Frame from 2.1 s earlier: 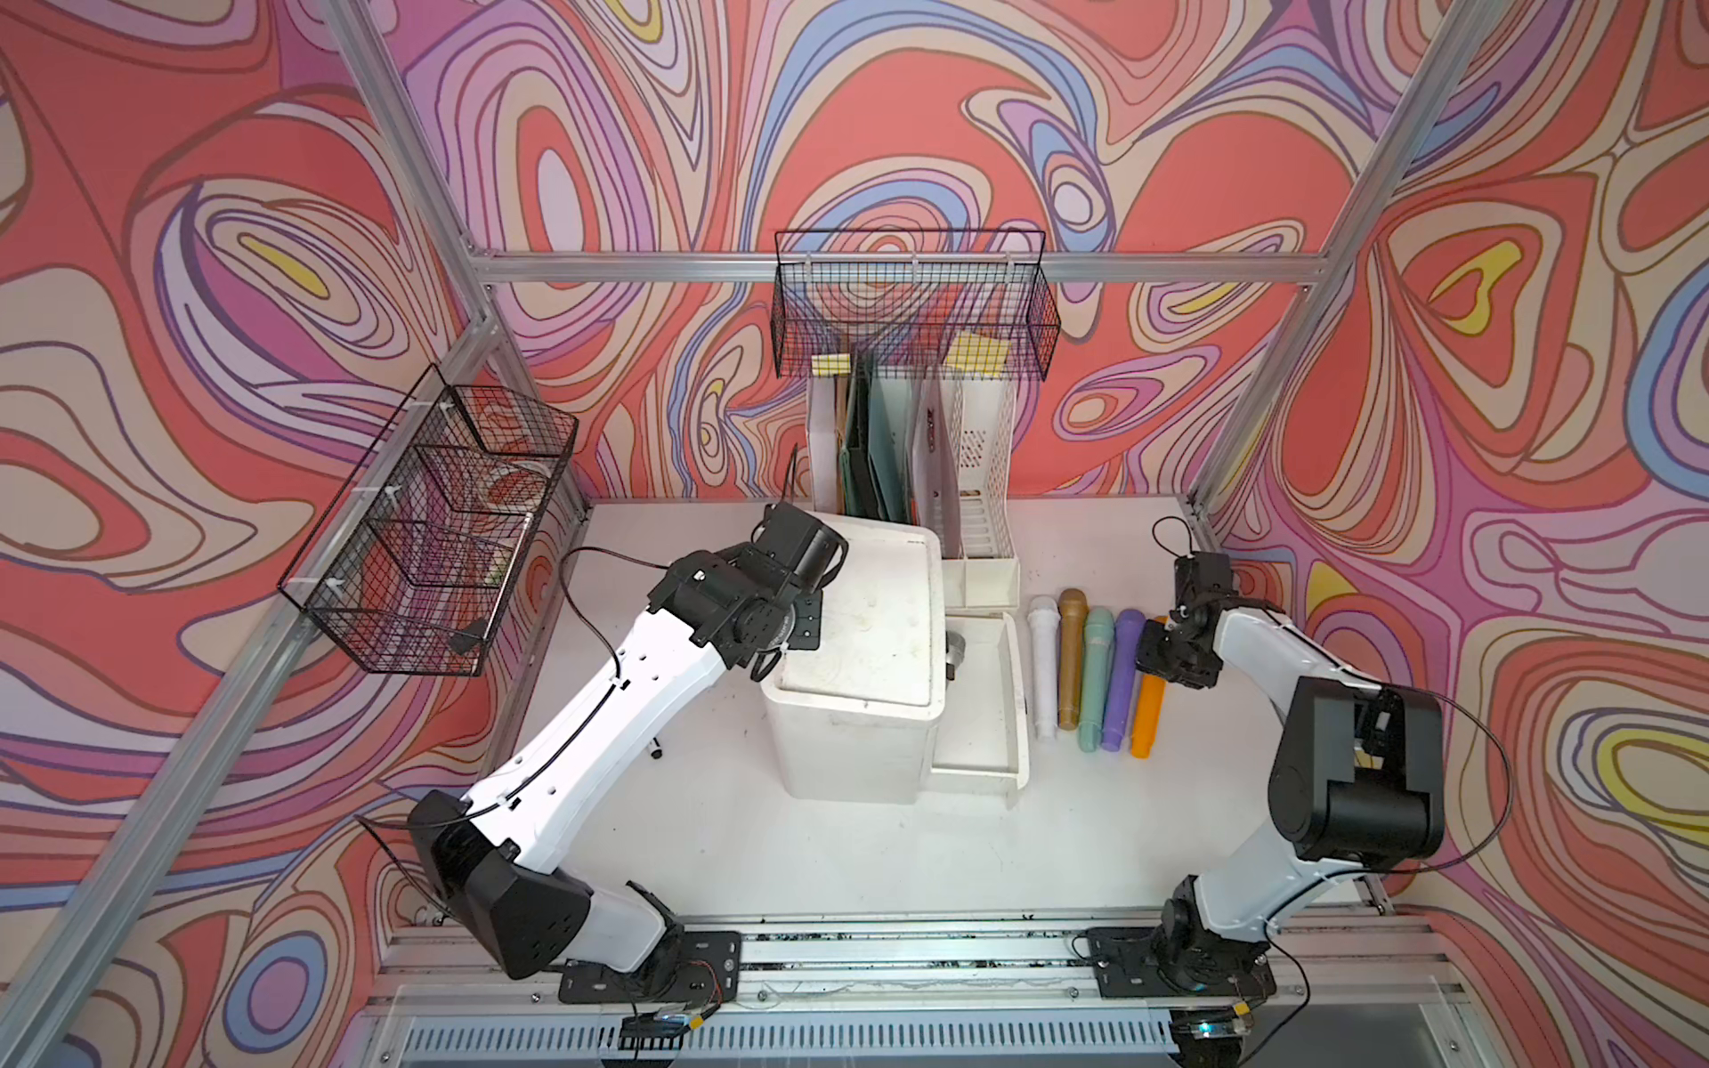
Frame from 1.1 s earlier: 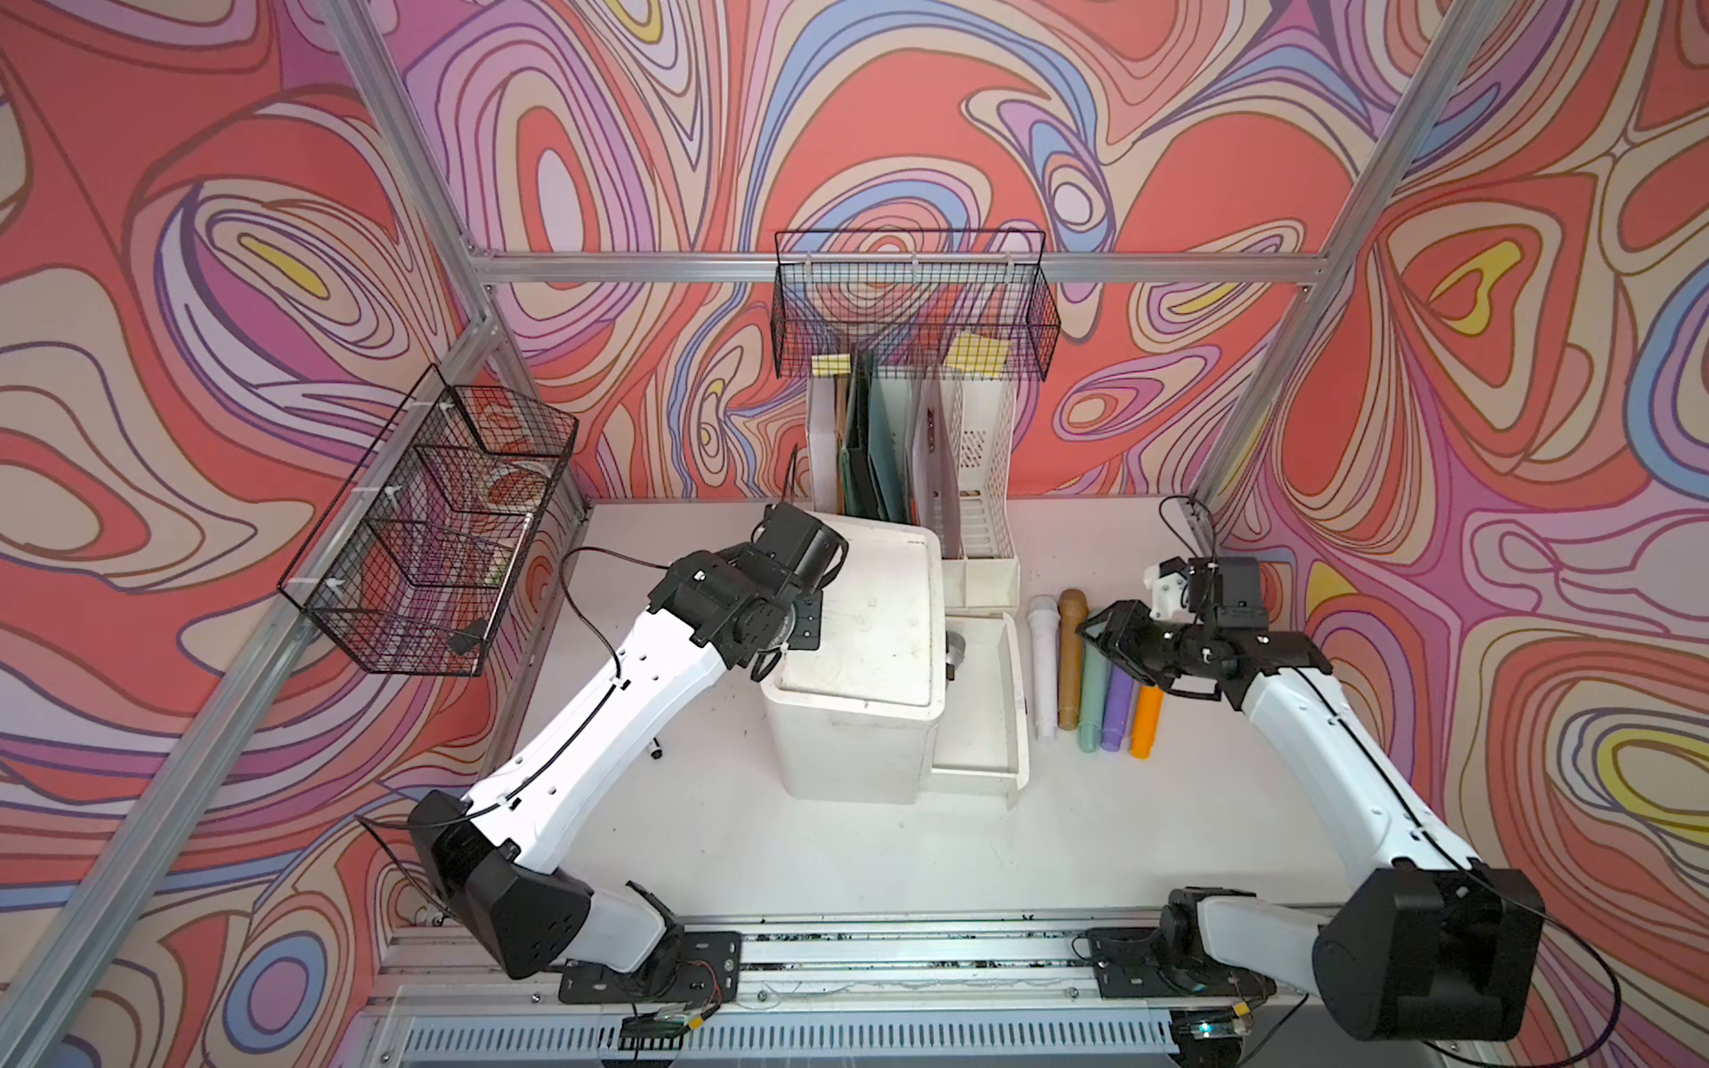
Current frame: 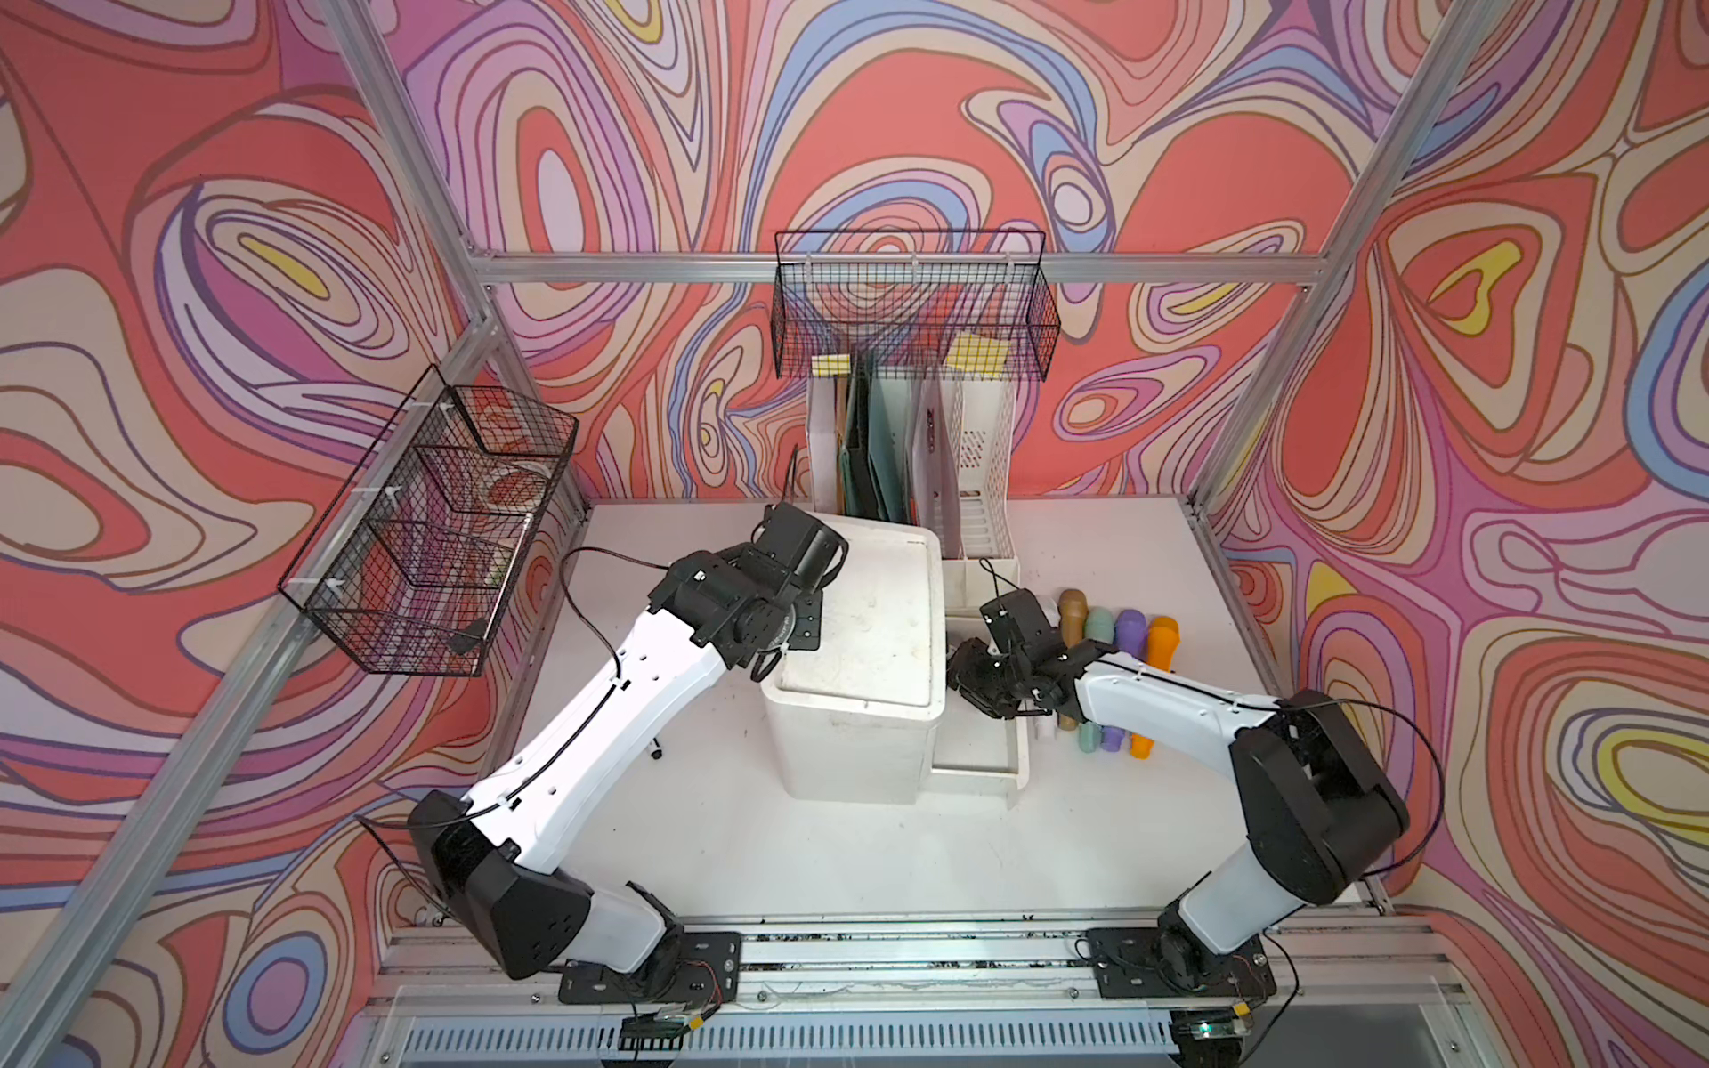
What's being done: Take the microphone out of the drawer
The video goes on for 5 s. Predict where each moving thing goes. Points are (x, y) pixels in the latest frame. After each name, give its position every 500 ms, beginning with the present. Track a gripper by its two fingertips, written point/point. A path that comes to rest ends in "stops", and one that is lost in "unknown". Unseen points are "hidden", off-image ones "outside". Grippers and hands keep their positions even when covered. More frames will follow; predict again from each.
silver microphone: (948, 694) (943, 694) (943, 694) (945, 692) (951, 686) (996, 662) (1121, 646) (1179, 675) (1184, 696) (1180, 706) (1171, 707)
right gripper: (948, 681)/(953, 659) (943, 678)/(953, 659) (943, 676)/(959, 670) (941, 666)/(960, 667) (943, 657)/(964, 659) (983, 635)/(1009, 635) (1106, 617)/(1132, 619) (1166, 649)/(1193, 653) (1174, 666)/(1201, 673) stops

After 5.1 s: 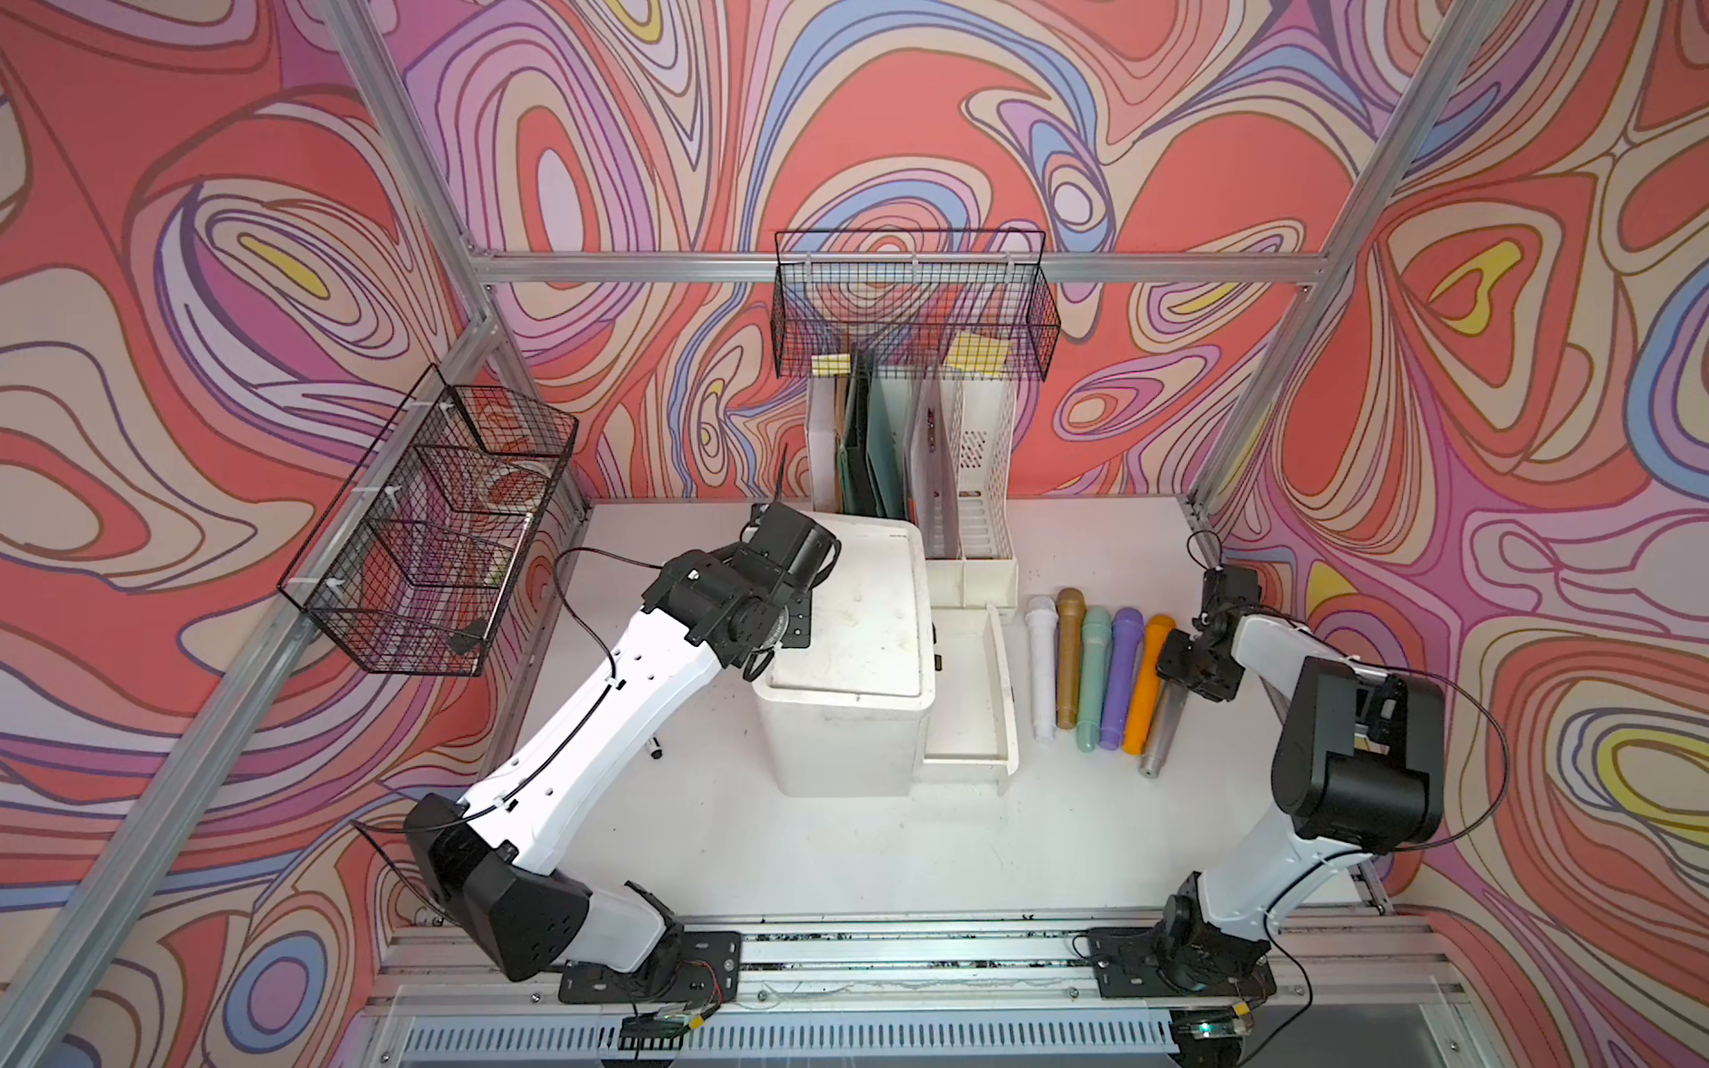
white plastic drawer: (961, 694) (961, 694) (960, 694) (956, 694) (952, 694) (919, 694) hidden hidden hidden hidden hidden
left gripper: (785, 646)/(804, 641) (785, 646)/(804, 641) (785, 646)/(804, 641) (785, 646)/(804, 641) (785, 646)/(804, 641) (785, 646)/(804, 641) (758, 647)/(783, 641) (712, 648)/(748, 641) (667, 648)/(714, 641) (607, 709)/(698, 689) (623, 678)/(718, 669)
right gripper: (1164, 676)/(1191, 684) (1165, 653)/(1188, 651) (1139, 642)/(1158, 627) (1081, 659)/(1096, 646) (1024, 677)/(1034, 665) (968, 682)/(974, 671) (975, 676)/(989, 667) (1024, 668)/(1053, 663) (1073, 660)/(1117, 659) (1090, 659)/(1155, 663) (1081, 638)/(1172, 646)

